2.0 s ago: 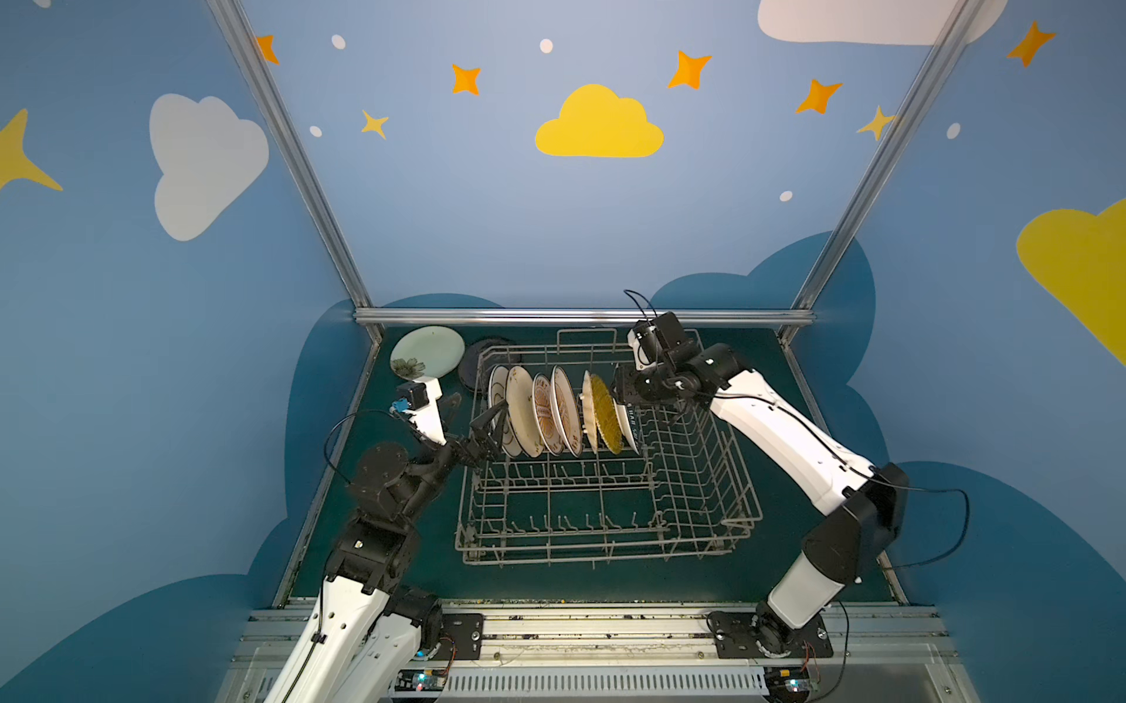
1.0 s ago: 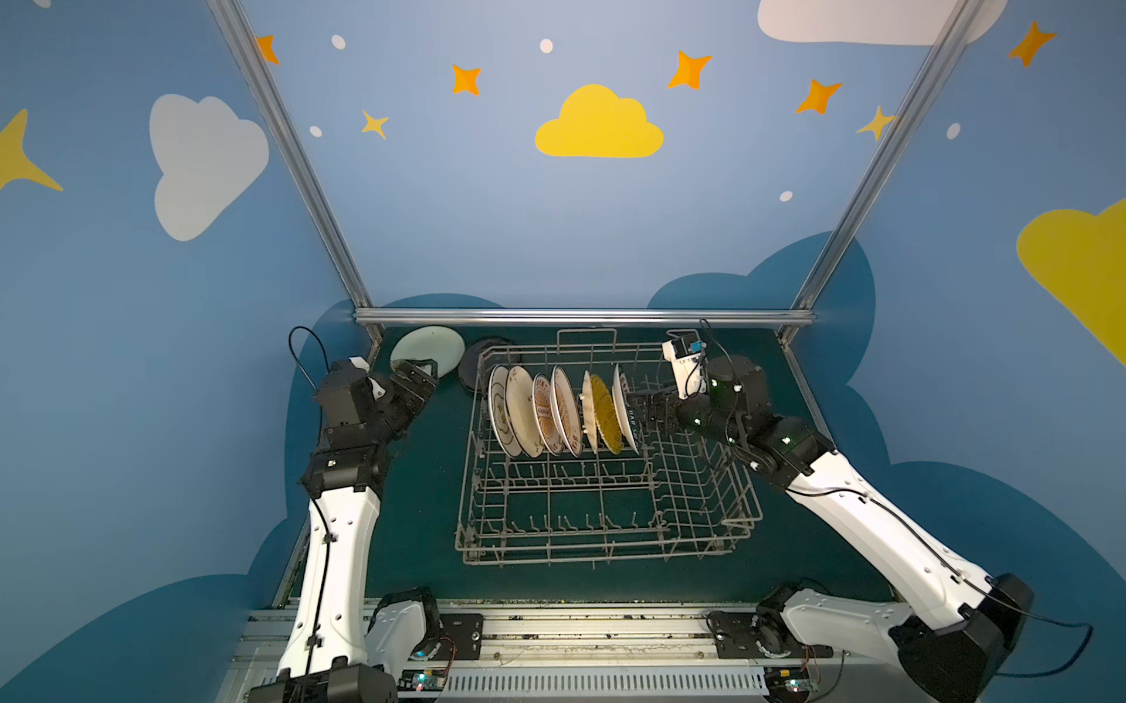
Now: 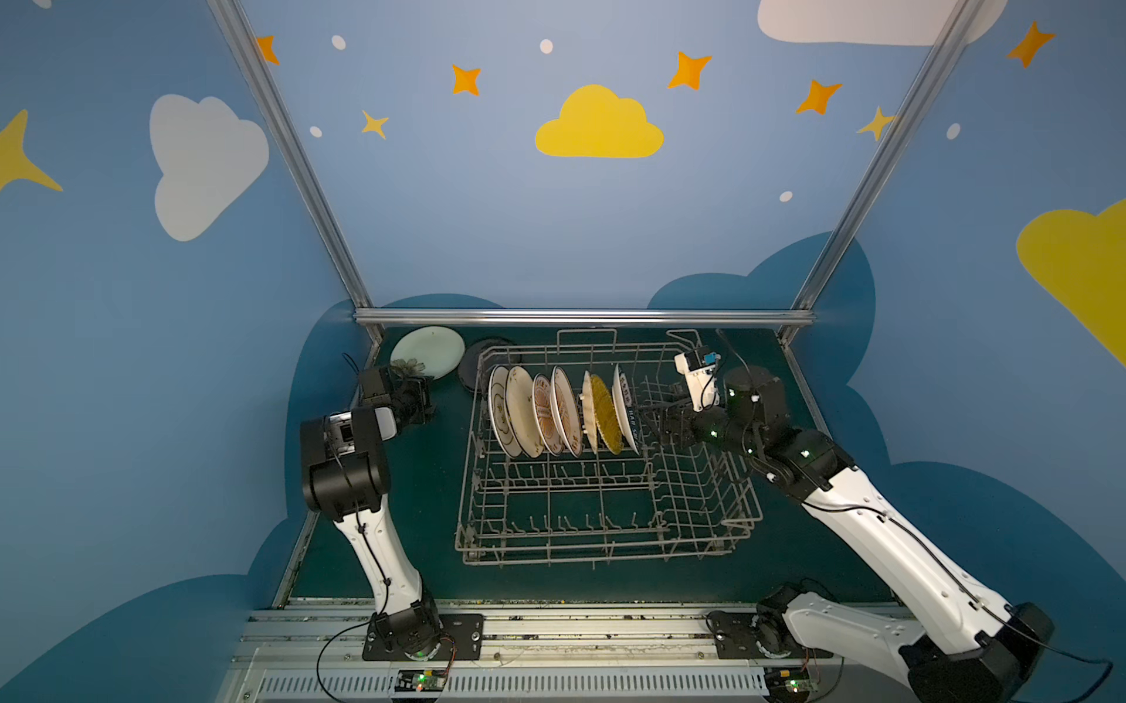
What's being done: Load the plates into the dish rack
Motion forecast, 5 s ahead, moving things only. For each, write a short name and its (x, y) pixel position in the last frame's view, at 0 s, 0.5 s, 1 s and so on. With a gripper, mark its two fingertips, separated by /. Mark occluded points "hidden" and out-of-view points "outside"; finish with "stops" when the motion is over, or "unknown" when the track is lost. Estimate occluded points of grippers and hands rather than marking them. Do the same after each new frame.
pale green flower plate: (428, 353) (428, 353) (428, 353) (424, 357) (412, 367) (402, 351) (468, 315) (581, 318) (604, 333) (606, 355) (602, 359)
left gripper: (417, 367)/(431, 385) (415, 363)/(427, 373) (418, 364)/(425, 370) (417, 371)/(422, 376) (406, 383)/(411, 388) (396, 372)/(401, 378) (453, 341)/(456, 348) (554, 343)/(552, 348) (575, 354)/(573, 360) stops
right gripper: (644, 411)/(647, 432) (646, 412)/(650, 434) (651, 415)/(654, 436) (654, 417)/(657, 438) (649, 413)/(652, 435) (649, 397)/(652, 419) (651, 360)/(657, 380) (639, 327)/(647, 346) (639, 327)/(647, 343) (636, 346)/(641, 355) (632, 348)/(637, 356)

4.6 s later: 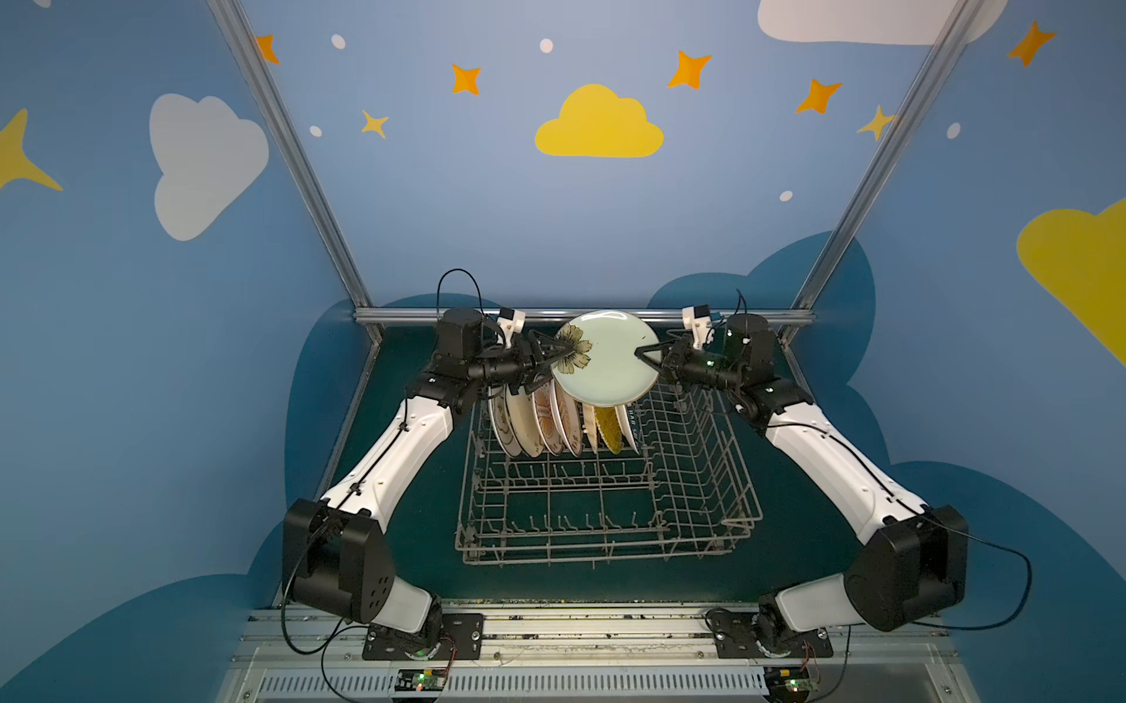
pale green flower plate: (605, 359) (602, 359) (598, 360) (515, 418) (457, 459) (461, 461) (466, 463) (474, 471) (482, 478) stops
left gripper: (574, 346)/(574, 353) (568, 350)/(568, 357) (563, 353)/(563, 360) (484, 406)/(485, 414) (433, 443)/(435, 451) (448, 443)/(453, 448) (463, 443)/(470, 446) (474, 444)/(481, 447) (485, 446)/(493, 448) (492, 447)/(499, 449) (496, 447)/(503, 449)
right gripper: (635, 350)/(640, 357) (632, 348)/(637, 356) (628, 346)/(634, 355) (632, 350)/(636, 366) (632, 355)/(636, 377) (624, 362)/(629, 385) (617, 369)/(622, 393) (611, 383)/(619, 405) (605, 396)/(616, 416) (602, 405)/(615, 424) (605, 411)/(618, 429)

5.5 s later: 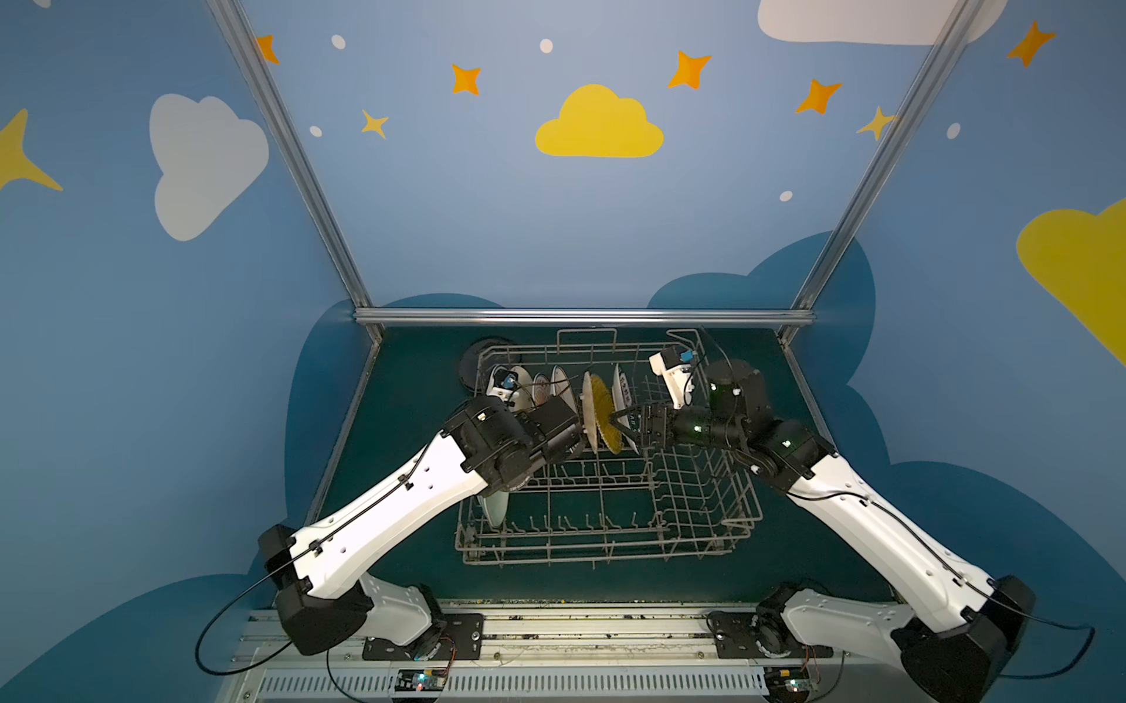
pale green flower plate: (494, 475) (498, 478) (491, 476) (488, 476) (490, 480) (492, 484) (493, 490) (495, 495) (498, 497) hidden hidden
left gripper: (496, 443)/(503, 445) (498, 446)/(505, 448) (495, 445)/(502, 447) (494, 446)/(501, 447) (497, 448)/(504, 450) (499, 453)/(506, 454) (499, 460)/(506, 462) (498, 469)/(505, 471) (499, 478)/(506, 479) (500, 485)/(507, 487) (500, 487)/(507, 488)

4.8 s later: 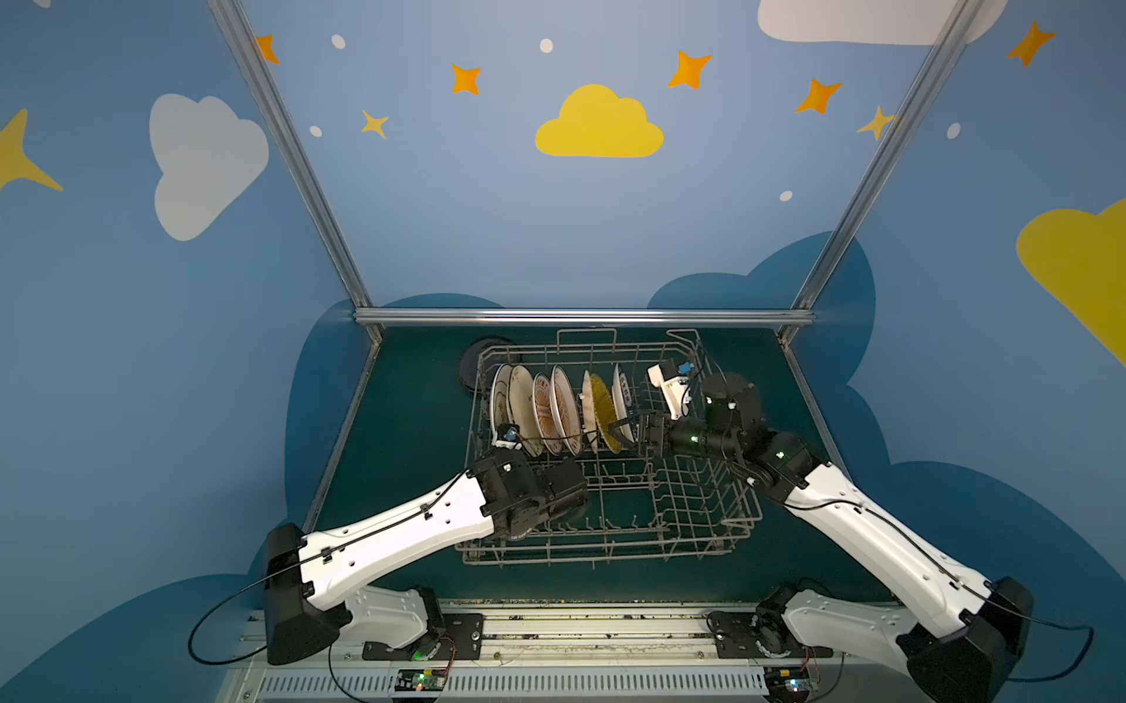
pale green flower plate: hidden hidden (503, 503) (503, 503) (503, 503) (503, 503) (508, 490) (514, 475) stops
left gripper: (498, 485)/(505, 487) (502, 489)/(509, 491) (498, 494)/(512, 496) (485, 464)/(509, 470) (467, 440)/(484, 452) (462, 436)/(475, 447) (471, 424)/(482, 435) (467, 398)/(480, 409) (434, 352)/(458, 367) (439, 356)/(458, 373) (464, 358)/(476, 378)
right gripper: (609, 424)/(621, 441) (609, 424)/(621, 441) (609, 424)/(621, 441) (632, 409)/(641, 428) (681, 395)/(686, 415) (712, 398)/(715, 415) (723, 395)/(725, 410) (724, 381)/(726, 397) (712, 365)/(715, 387) (689, 372)/(695, 394) (680, 379)/(688, 400)

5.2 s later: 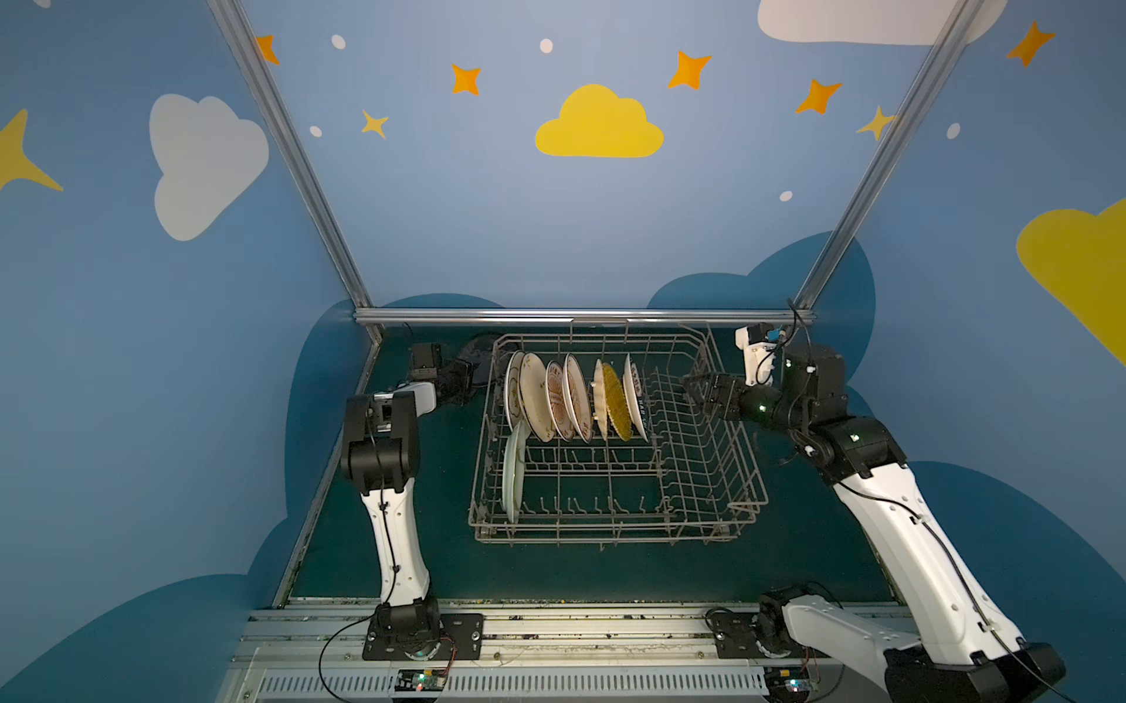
black plate with beige underside: (491, 362) (492, 356) (493, 353) (494, 352) (483, 358) (459, 378) (433, 402) (404, 407) (393, 386) (411, 347) (464, 322)
left gripper: (475, 353)/(486, 374) (475, 358)/(484, 372) (474, 363)/(482, 371) (473, 367)/(479, 373) (464, 378)/(470, 383) (443, 403)/(449, 409) (420, 429)/(425, 434) (393, 436)/(399, 440) (377, 418)/(384, 423) (386, 385)/(393, 390) (431, 359)/(436, 364)
right gripper: (679, 381)/(686, 402) (679, 383)/(686, 404) (679, 383)/(686, 404) (679, 383)/(686, 404) (679, 383)/(686, 404) (674, 383)/(681, 404) (661, 382)/(668, 403) (643, 380)/(651, 402) (618, 381)/(631, 404) (569, 381)/(585, 403) (535, 378)/(551, 390)

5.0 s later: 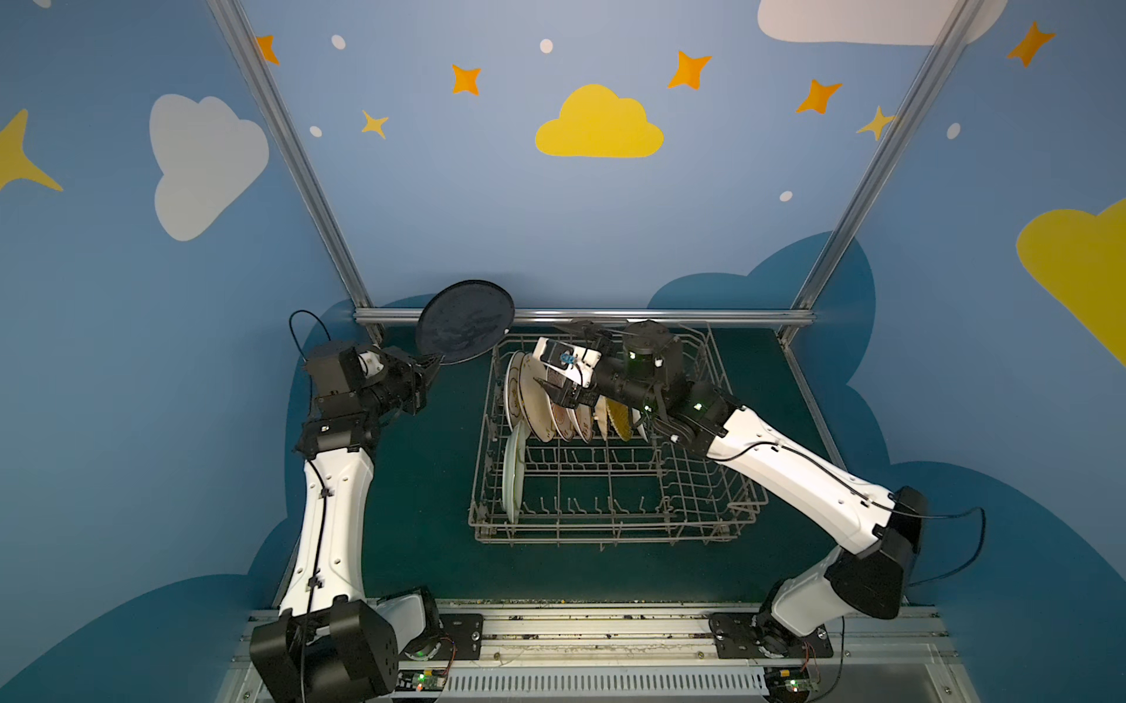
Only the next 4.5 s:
black plate with beige underside: (464, 322) (500, 318) (510, 325) (512, 330) (514, 339) (540, 311) (590, 372) (610, 418) (576, 433) (558, 446)
left gripper: (431, 359)/(436, 364) (461, 353)/(466, 359) (473, 356)/(477, 362) (475, 350)/(479, 364) (450, 299)/(447, 348) (459, 327)/(472, 336) (478, 374)/(485, 393) (492, 404)/(495, 430) stops
right gripper: (535, 378)/(551, 390) (533, 346)/(540, 366) (528, 342)/(534, 359) (523, 346)/(528, 355) (521, 351)/(526, 359) (542, 329)/(545, 336) (585, 378)/(591, 384) (602, 414)/(609, 420) (567, 427)/(575, 431) (547, 438)/(556, 441)

